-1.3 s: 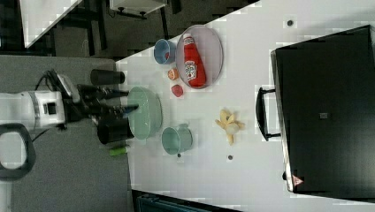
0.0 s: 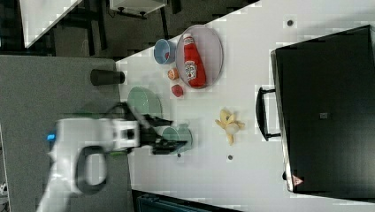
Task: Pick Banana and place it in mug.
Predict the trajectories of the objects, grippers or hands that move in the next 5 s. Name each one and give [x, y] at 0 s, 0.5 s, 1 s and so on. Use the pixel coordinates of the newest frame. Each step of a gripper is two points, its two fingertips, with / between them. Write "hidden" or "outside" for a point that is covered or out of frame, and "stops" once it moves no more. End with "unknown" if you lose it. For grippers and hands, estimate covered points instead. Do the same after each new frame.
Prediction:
yellow peeled toy banana: [230, 125] [230, 125] [229, 125] [224, 123] [220, 122] [204, 121] [176, 127] [157, 135] [139, 143] [137, 143] [149, 135]
black robot gripper: [173, 122]/[187, 142] [194, 119]/[209, 134] [208, 117]/[222, 128] [213, 118]/[225, 126] [219, 118]/[227, 123] [209, 119]/[216, 123] [180, 125]/[187, 129] [162, 134]/[168, 137] [144, 142]/[150, 146] [141, 142]/[147, 146] [153, 135]/[158, 138]

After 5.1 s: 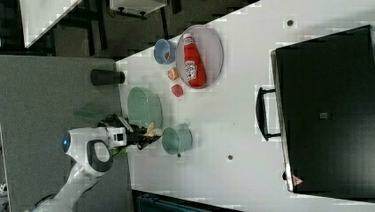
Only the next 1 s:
yellow peeled toy banana: [152, 133] [165, 137] [173, 139]
black robot gripper: [155, 133]/[161, 136] [159, 131]/[167, 142] [161, 130]/[171, 145]

